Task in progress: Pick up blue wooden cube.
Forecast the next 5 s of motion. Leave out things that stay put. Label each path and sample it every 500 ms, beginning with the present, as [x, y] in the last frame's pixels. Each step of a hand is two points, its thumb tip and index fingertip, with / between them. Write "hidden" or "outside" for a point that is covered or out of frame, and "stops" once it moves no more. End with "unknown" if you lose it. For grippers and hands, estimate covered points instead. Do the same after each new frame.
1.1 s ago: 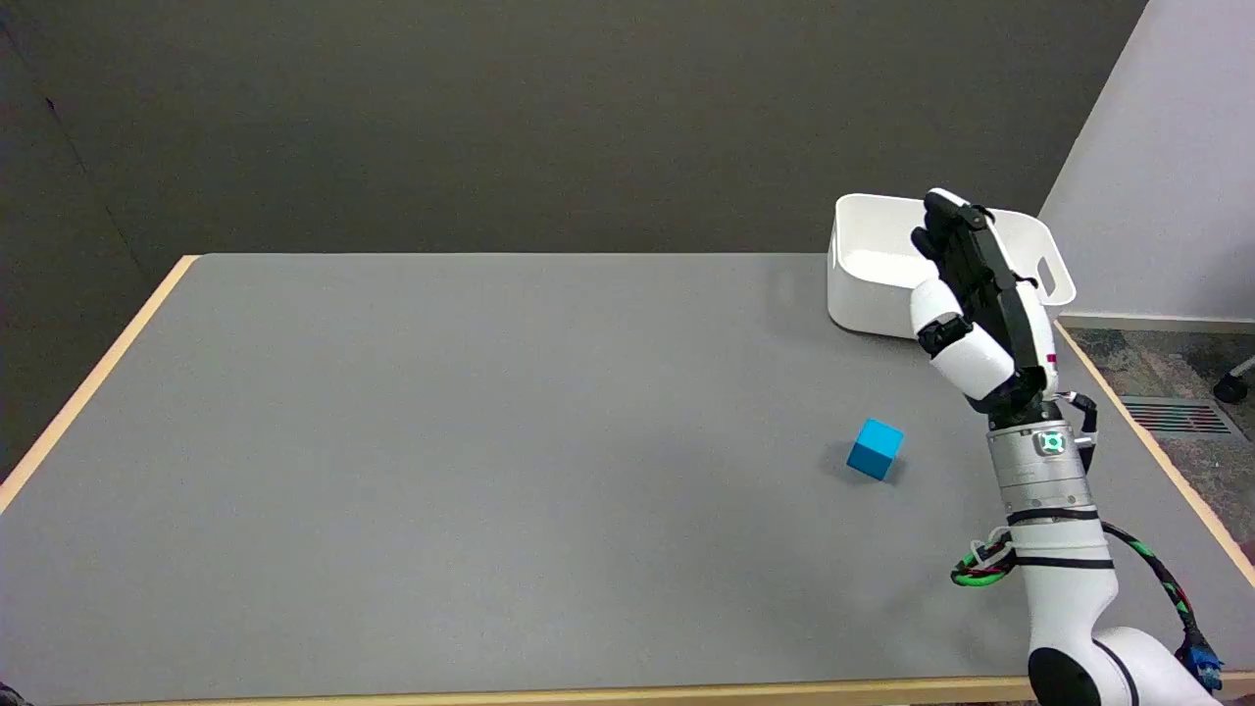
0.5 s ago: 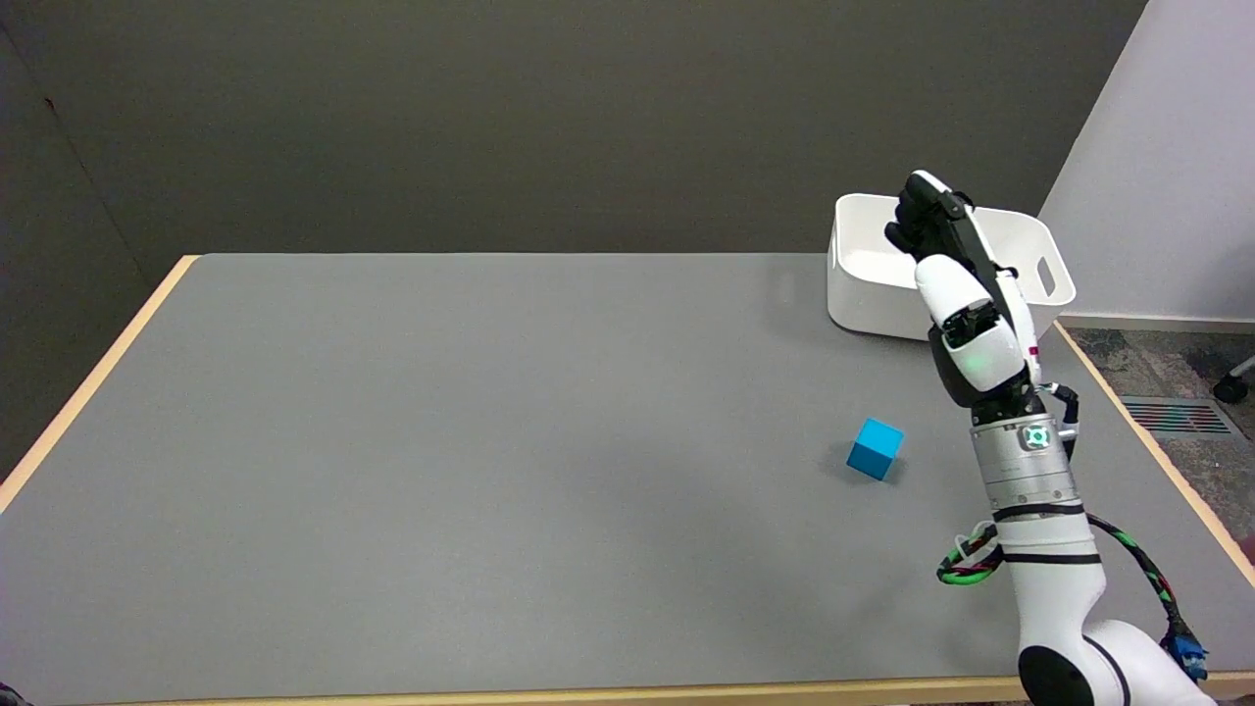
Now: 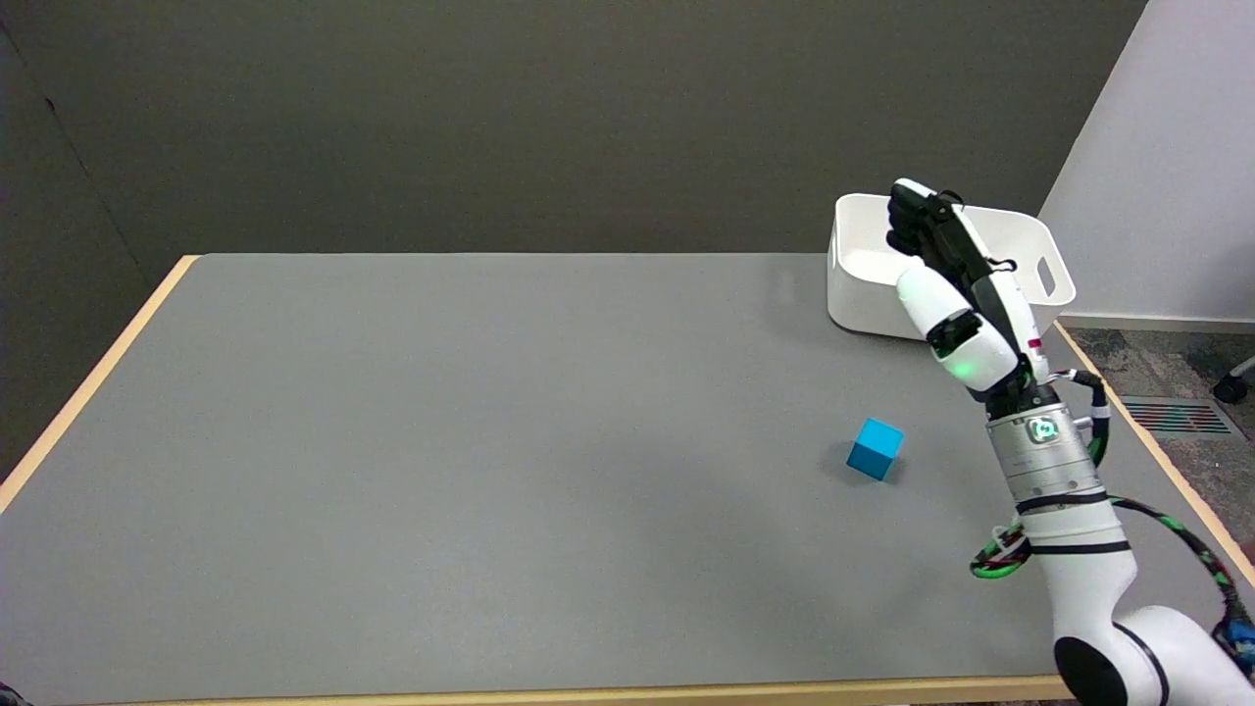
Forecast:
blue wooden cube: [876, 449] [876, 449] [876, 449] [876, 449] [876, 449] [876, 449] [876, 449] [876, 449] [875, 449] [873, 432] [871, 410]
five-fingered robot hand: [910, 277]/[896, 186] [902, 329]/[900, 235] [898, 382]/[895, 292] [885, 435]/[883, 345] [878, 451]/[879, 372] [876, 455]/[879, 380] [875, 457]/[880, 384] [871, 463]/[873, 396] [867, 471]/[863, 410] [864, 459]/[860, 402] [863, 437]/[861, 384]

